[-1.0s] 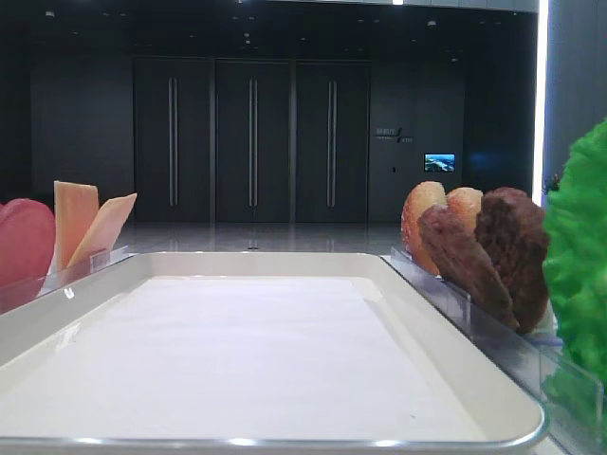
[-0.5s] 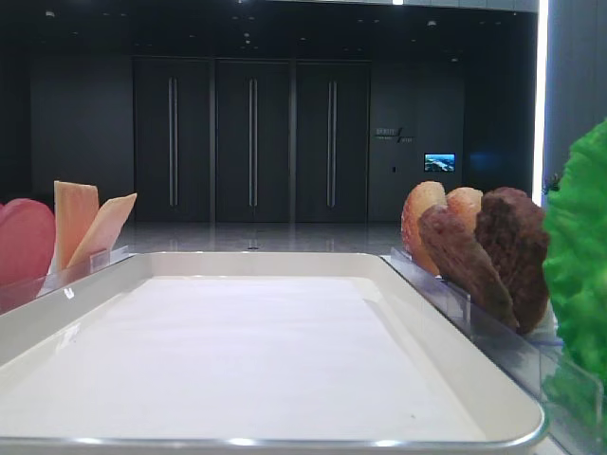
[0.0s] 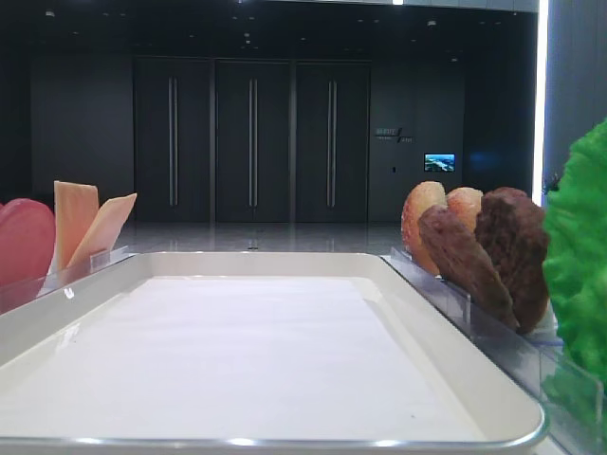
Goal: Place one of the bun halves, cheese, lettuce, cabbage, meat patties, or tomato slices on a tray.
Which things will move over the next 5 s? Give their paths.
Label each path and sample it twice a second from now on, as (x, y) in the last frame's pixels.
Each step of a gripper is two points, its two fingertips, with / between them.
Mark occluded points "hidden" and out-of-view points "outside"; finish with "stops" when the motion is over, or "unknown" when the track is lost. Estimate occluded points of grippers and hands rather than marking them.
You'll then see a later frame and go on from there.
round bun half: hidden hidden hidden hidden hidden hidden hidden hidden (152, 139) (237, 195) (241, 228)
black robot gripper: outside outside outside outside outside outside outside outside (112, 106)/(158, 95) (193, 167)/(236, 150) (194, 210)/(243, 186)

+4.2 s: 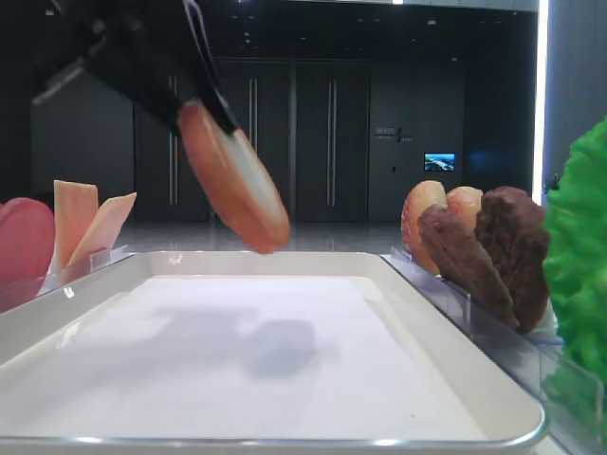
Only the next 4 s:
round bun half: (234, 177) (239, 211) (243, 244) (247, 277) (222, 315) (209, 333) stops
black robot gripper: (193, 145)/(232, 132) (193, 188)/(239, 168) (194, 230)/(246, 203) (195, 273)/(253, 239) outside outside outside outside outside

